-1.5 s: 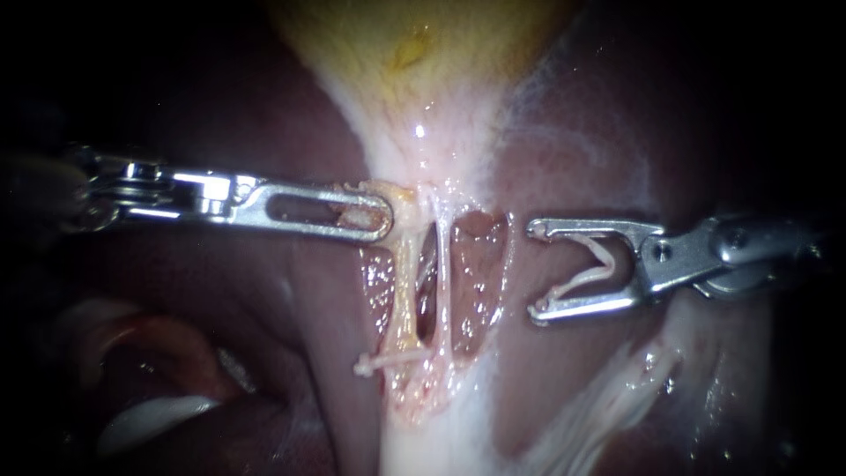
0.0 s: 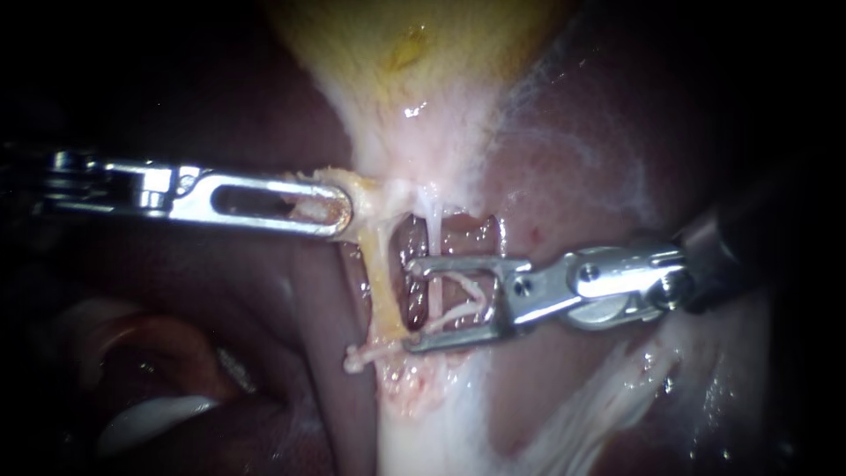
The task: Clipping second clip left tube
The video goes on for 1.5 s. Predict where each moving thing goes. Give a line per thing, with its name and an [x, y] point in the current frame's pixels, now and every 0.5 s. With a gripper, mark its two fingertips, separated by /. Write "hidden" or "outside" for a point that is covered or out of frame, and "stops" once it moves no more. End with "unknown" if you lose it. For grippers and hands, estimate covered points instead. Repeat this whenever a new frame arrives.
white surgical clip: [451, 304] [414, 321] [394, 333] [385, 340]
right gripper: [412, 267]/[407, 344] [385, 286]/[372, 362] [359, 305]/[354, 372] [344, 317]/[345, 377]

